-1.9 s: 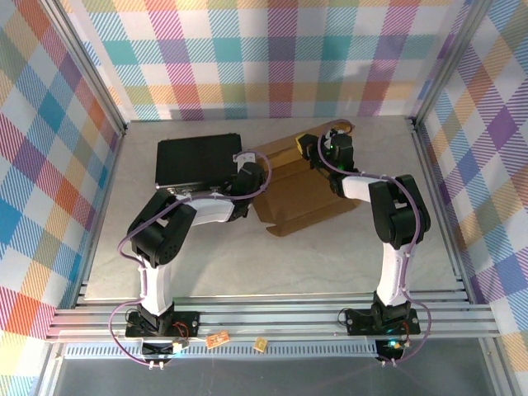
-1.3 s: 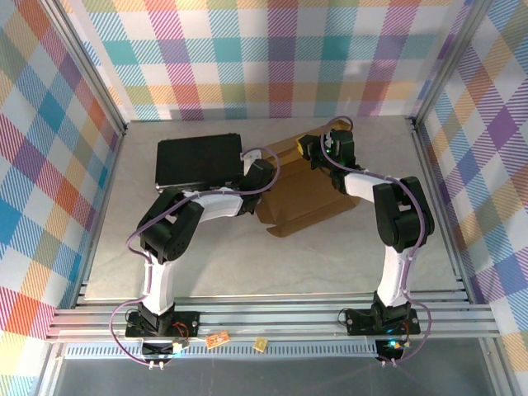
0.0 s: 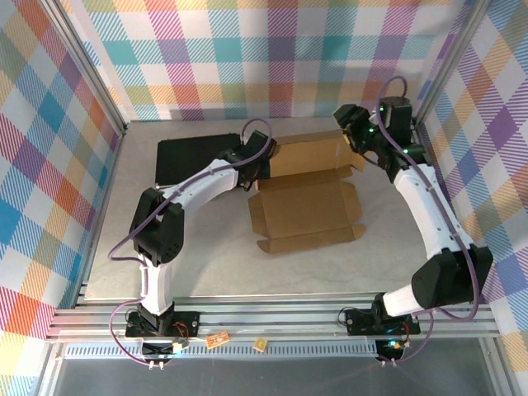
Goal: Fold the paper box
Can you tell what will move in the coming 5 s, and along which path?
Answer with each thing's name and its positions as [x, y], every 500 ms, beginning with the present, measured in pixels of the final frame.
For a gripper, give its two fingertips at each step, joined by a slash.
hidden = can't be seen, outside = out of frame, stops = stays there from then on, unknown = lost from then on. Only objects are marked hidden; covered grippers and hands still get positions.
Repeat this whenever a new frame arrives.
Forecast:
brown cardboard box: [305, 192] [298, 209] [295, 216] [294, 215] [294, 212] [296, 200] [298, 197] [298, 196] [299, 195] [297, 196] [296, 191]
robot's left gripper: [255, 168]/[256, 168] [243, 186]/[244, 186] [241, 186]/[242, 186] [240, 186]/[241, 186] [239, 183]/[239, 183] [235, 175]/[236, 175] [237, 175]/[237, 175] [238, 171]/[239, 171] [239, 172]/[240, 172] [238, 174]/[238, 174] [234, 172]/[234, 172]
robot's right gripper: [335, 115]/[342, 130] [345, 139]/[355, 152] [329, 142]/[341, 152] [321, 145]/[332, 155] [326, 150]/[326, 150] [351, 143]/[356, 153] [343, 174]/[351, 182] [333, 168]/[340, 173] [320, 164]/[328, 169] [317, 168]/[328, 174] [359, 127]/[369, 135]

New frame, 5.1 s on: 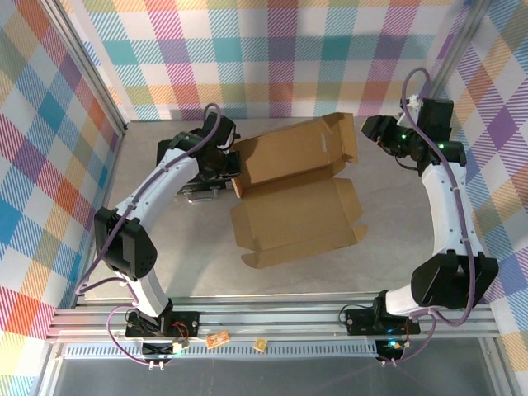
brown cardboard box: [296, 190] [296, 193] [297, 192] [297, 187] [299, 179] [301, 170] [303, 166] [306, 163] [308, 163] [307, 169] [307, 175]
robot's left gripper: [233, 173]/[234, 173] [233, 175]/[234, 175] [233, 175]/[234, 175] [233, 175]/[233, 175] [236, 173]/[236, 173] [243, 172]/[244, 172] [251, 178]/[251, 178] [258, 170]/[259, 170] [261, 174]/[261, 173] stops
robot's right gripper: [361, 127]/[371, 134] [343, 143]/[355, 143] [351, 142]/[369, 141] [341, 144]/[349, 144] [338, 128]/[338, 128] [313, 122]/[313, 121] [291, 117]/[311, 106] [391, 62]/[405, 70] [352, 80]/[355, 90] [334, 90]/[338, 98] [319, 107]/[328, 111]

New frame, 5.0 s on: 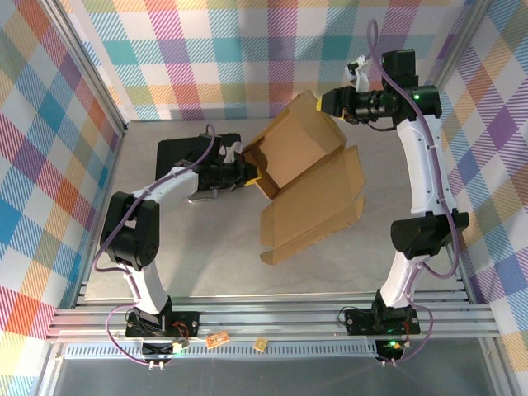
brown cardboard box: [307, 175] [306, 177] [308, 178] [312, 180] [314, 180] [312, 182] [308, 189] [297, 205] [290, 215] [277, 212] [264, 209]
robot's left gripper: [260, 177]/[260, 176] [257, 178]/[258, 178] [256, 177]/[257, 177] [254, 181]/[255, 181] [254, 179]/[255, 179] [254, 178]/[254, 178] [250, 178]/[251, 178] [238, 196]/[238, 196] [236, 197]/[237, 197] [226, 188]/[227, 188] [208, 182]/[209, 182]
robot's right gripper: [319, 107]/[327, 111] [313, 113]/[325, 113] [313, 117]/[328, 114] [315, 124]/[326, 120] [325, 121]/[331, 119] [331, 118]/[331, 118] [330, 121]/[330, 121] [322, 154]/[322, 154] [320, 164]/[320, 164] [310, 167]/[310, 167] [289, 161]/[289, 161]

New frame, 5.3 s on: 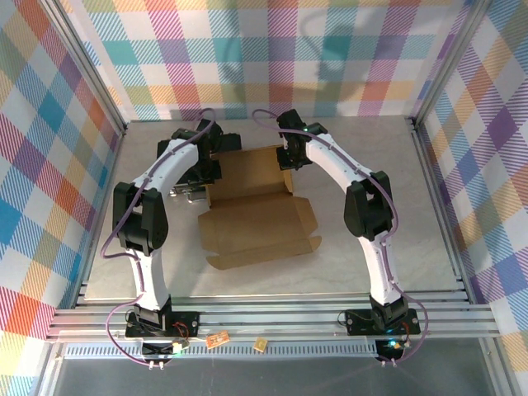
brown cardboard box: [256, 207] [258, 206] [259, 205] [263, 204] [272, 203] [277, 199] [278, 197] [274, 199] [266, 202] [268, 201] [271, 200]
robot's left gripper: [206, 183]/[207, 183] [207, 182]/[207, 182] [207, 182]/[207, 182] [212, 178]/[213, 178] [219, 180]/[219, 180] [221, 178]/[222, 178] [222, 177]/[222, 177] [220, 176]/[221, 175] [218, 178]/[219, 177] [209, 180]/[223, 177] [209, 168]/[228, 160]
robot's right gripper: [287, 165]/[288, 165] [287, 174]/[291, 173] [289, 170]/[290, 170] [299, 167]/[299, 167] [298, 162]/[306, 162] [299, 162]/[309, 160] [297, 156]/[308, 155] [307, 153]/[308, 153] [309, 161]/[310, 161] [312, 165]/[313, 165] [317, 167]/[318, 167]

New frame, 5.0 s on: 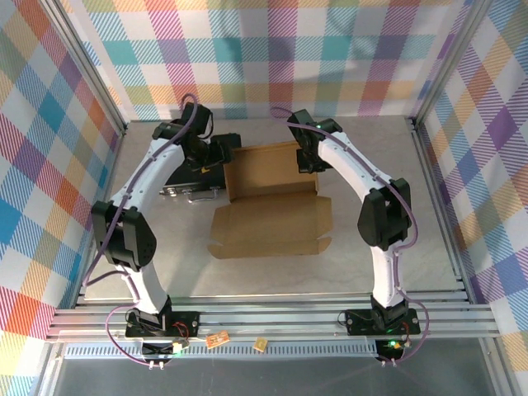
brown cardboard box: [271, 200] [290, 174] [300, 162] [302, 165] [296, 174] [287, 188] [280, 197] [281, 193] stops
robot's left gripper: [209, 168]/[228, 160] [206, 164]/[222, 153] [243, 180]/[263, 166] [252, 178]/[261, 173] [254, 169]/[254, 169] [252, 168]/[252, 168] [253, 162]/[253, 162] [257, 158]/[257, 158] [257, 153]/[257, 153] [223, 134]/[244, 139] [174, 185]/[184, 169]
robot's right gripper: [317, 167]/[318, 167] [358, 173]/[359, 174] [357, 186]/[357, 186] [353, 193]/[353, 194] [337, 184]/[348, 199] [319, 152]/[335, 154] [304, 157]/[318, 144] [307, 155]/[319, 143] [309, 148]/[311, 146] [313, 153]/[313, 153] [315, 154]/[315, 153]

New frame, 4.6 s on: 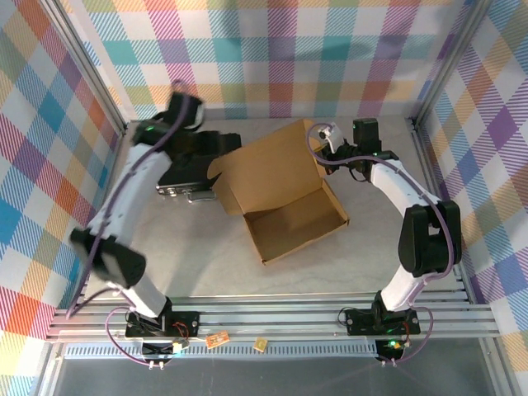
robot's left gripper: [193, 147]/[216, 145] [183, 189]/[191, 174] [199, 169]/[207, 151] [238, 167]/[242, 146] [245, 165]/[243, 145] [248, 151]/[248, 151] [248, 151]/[248, 151] [249, 155]/[249, 155] [250, 158]/[250, 157] stops
robot's right gripper: [313, 154]/[313, 154] [315, 155]/[315, 155] [318, 156]/[318, 156] [319, 153]/[319, 153] [319, 156]/[319, 156] [317, 158]/[320, 156] [317, 147]/[336, 150] [358, 132]/[362, 147] [336, 151]/[339, 168] [327, 162]/[330, 181] [320, 157]/[323, 178]

